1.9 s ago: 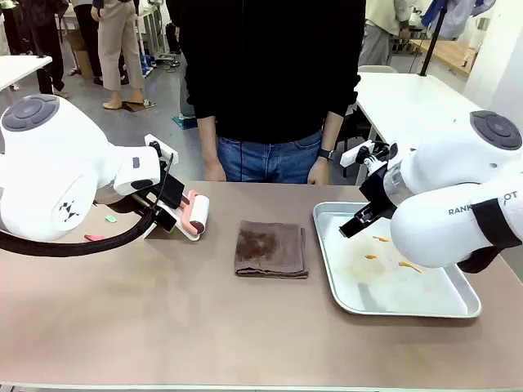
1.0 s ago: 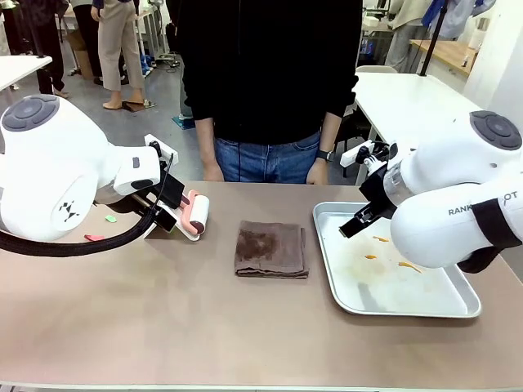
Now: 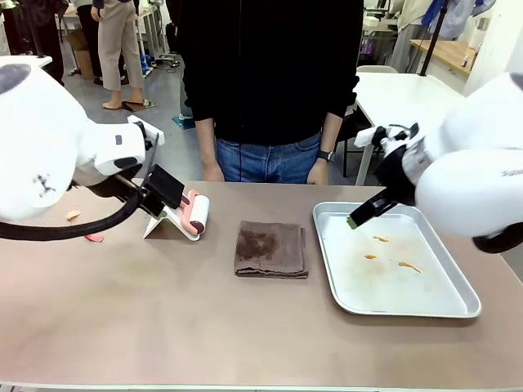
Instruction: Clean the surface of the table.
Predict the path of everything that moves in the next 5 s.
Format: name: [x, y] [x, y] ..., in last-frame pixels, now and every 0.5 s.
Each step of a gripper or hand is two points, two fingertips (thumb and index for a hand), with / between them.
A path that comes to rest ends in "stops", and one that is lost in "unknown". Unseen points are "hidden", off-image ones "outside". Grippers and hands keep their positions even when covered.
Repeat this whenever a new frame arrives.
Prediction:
robot's left gripper: [158, 217]/[127, 200] [107, 156]/[80, 162] [7, 141]/[10, 168] outside outside [12, 141]/[14, 172] [98, 151]/[83, 169] [137, 176]/[110, 178] [134, 180]/[104, 179] [155, 159]/[129, 174] [156, 163]/[133, 185]
robot's right gripper: [381, 208]/[352, 222] [447, 184]/[423, 176] outside outside outside outside [418, 189]/[400, 174] [328, 222]/[295, 229] [328, 216]/[296, 222] [311, 212]/[278, 211] [304, 230]/[269, 227]

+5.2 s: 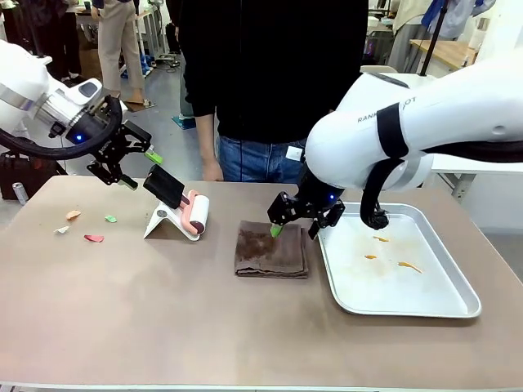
pink lint roller with black handle: [180, 201] [180, 201] [180, 201] [180, 201] [180, 201] [180, 201] [180, 201] [180, 200] [181, 197] [181, 191] [168, 165]
brown folded cloth: [271, 249] [271, 249] [271, 249] [271, 249] [271, 249] [271, 249] [272, 249] [273, 249] [274, 248] [277, 243] [287, 218]
robot's left gripper: [160, 165]/[138, 187] [168, 170]/[146, 192] [169, 171]/[147, 193] [168, 176]/[146, 197] [171, 172]/[151, 194] [172, 170]/[154, 193] [169, 182]/[163, 189] [166, 184]/[164, 187] [167, 182]/[162, 187] [166, 179]/[162, 184] [154, 150]/[151, 157]
robot's right gripper: [308, 236]/[272, 233] [315, 243]/[279, 240] [310, 249]/[275, 246] [308, 252]/[273, 249] [307, 253]/[272, 250] [307, 252]/[272, 249] [288, 255]/[286, 255] [285, 251]/[282, 251] [285, 251]/[281, 251] [285, 247]/[281, 247] [288, 210]/[284, 208]

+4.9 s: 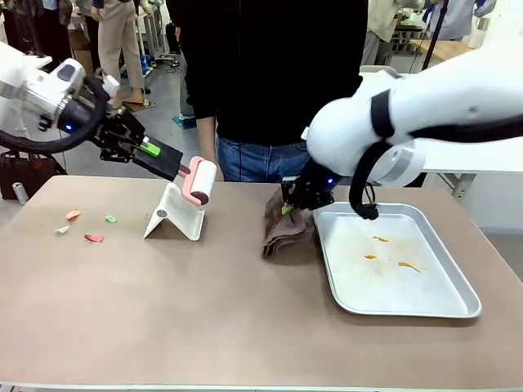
pink lint roller with black handle: [178, 171] [119, 147] [43, 142] [16, 149] [6, 148] [2, 133] [2, 134] [3, 134] [3, 135] [3, 135] [4, 139]
brown folded cloth: [288, 223] [297, 205] [369, 198] [474, 179] [517, 195] [517, 217] stops
hand on the left: [222, 184]/[214, 192] [222, 185]/[214, 193] [224, 184]/[216, 193] [227, 183]/[219, 192] [228, 184]/[220, 192] [220, 178]/[211, 185] [205, 161]/[194, 167] [189, 145]/[177, 148] [169, 140]/[147, 146] [152, 148]/[118, 159] [152, 150]/[118, 160]
robot's left gripper: [160, 156]/[157, 162] [90, 127]/[91, 136] outside/[1, 140] outside outside outside outside stops
robot's right gripper: [288, 216]/[284, 214] [298, 202]/[296, 200] [371, 193]/[371, 190] outside outside outside stops

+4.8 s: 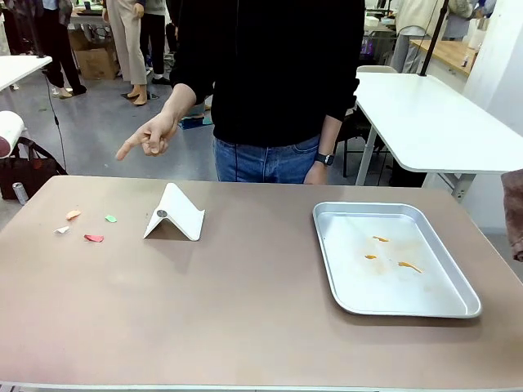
pink lint roller with black handle: [3, 135] [4, 145] [7, 160] [12, 182] [17, 203] [20, 210] [24, 210] [29, 210] [39, 209] [62, 207] [69, 210]
hand on the left: [152, 149]/[118, 159] [153, 151]/[118, 162] [153, 154]/[118, 165] [152, 156]/[119, 167] [151, 158]/[120, 170] [161, 160]/[133, 171] [182, 165]/[162, 172] [201, 177]/[192, 182] [205, 186]/[197, 194] [205, 187]/[197, 195] [210, 187]/[202, 195]
robot's left gripper: outside outside outside outside outside outside outside outside [10, 201]/[9, 208] [37, 202]/[35, 209] [57, 209]/[56, 216]

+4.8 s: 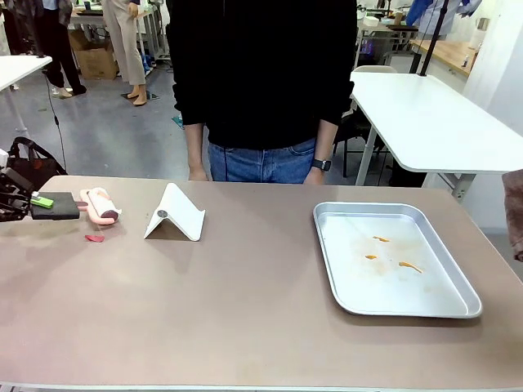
pink lint roller with black handle: [78, 206] [54, 217] [31, 228] [7, 238] [13, 248] [29, 246] [52, 237] [72, 232] [87, 229] [78, 222] [29, 191]
hand on the left: [207, 187]/[199, 195] [216, 187]/[208, 195] [225, 187]/[217, 195] [234, 187]/[226, 195] stops
hand on the right: [303, 191]/[309, 199] [310, 190]/[316, 199] [317, 189]/[323, 198] [324, 189]/[329, 198] stops
robot's left gripper: [51, 206]/[49, 213] [62, 210]/[60, 217] [35, 199]/[35, 206] outside outside outside [25, 231]/[24, 239] [41, 224]/[39, 233] [60, 224]/[57, 232] [60, 222]/[58, 230] outside

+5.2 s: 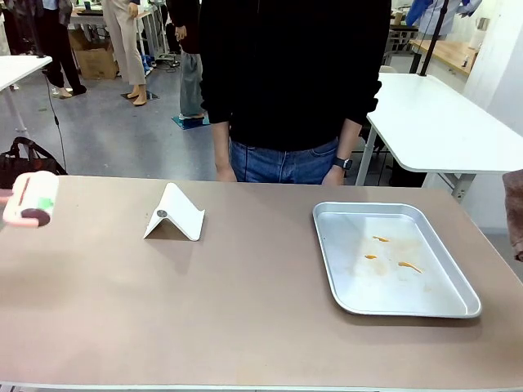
pink lint roller with black handle: [12, 198] [5, 230] [10, 233] stops
brown folded cloth: [519, 215] [519, 215] [519, 215] [518, 217] [517, 220] [516, 222] [489, 222] [475, 227] [457, 235] [437, 243] [416, 250]
robot's right gripper: outside outside outside outside outside outside [493, 217]/[491, 215] [482, 221]/[478, 221] [463, 226]/[458, 226] [441, 236]/[437, 236] [417, 246]/[413, 246]

